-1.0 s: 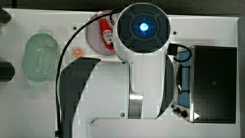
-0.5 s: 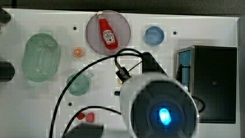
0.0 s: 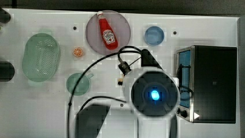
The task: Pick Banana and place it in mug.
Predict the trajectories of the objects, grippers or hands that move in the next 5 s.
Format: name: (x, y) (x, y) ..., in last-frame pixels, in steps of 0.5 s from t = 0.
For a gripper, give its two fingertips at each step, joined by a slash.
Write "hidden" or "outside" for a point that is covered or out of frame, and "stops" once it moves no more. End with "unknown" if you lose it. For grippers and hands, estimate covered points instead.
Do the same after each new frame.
peeled toy banana: (127, 81) hidden hidden hidden hidden hidden hidden (94, 81) (75, 95) (78, 95) (80, 96)
gripper: (142, 92)/(127, 72) (135, 97)/(122, 86) (135, 84)/(121, 76) (133, 89)/(121, 83) (131, 84)/(125, 81) (135, 89)/(128, 85) (135, 73)/(126, 69) (95, 81)/(86, 80) (73, 94)/(65, 93) (72, 89)/(64, 86) (83, 94)/(73, 88)

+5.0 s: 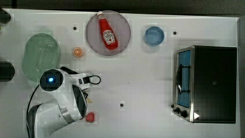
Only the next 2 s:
peeled toy banana: (80, 96) hidden hidden hidden (75, 85)
gripper: (83, 94)/(73, 89) (84, 88)/(68, 79) (102, 83)/(86, 69) (156, 96)/(142, 71) (158, 96)/(145, 72)

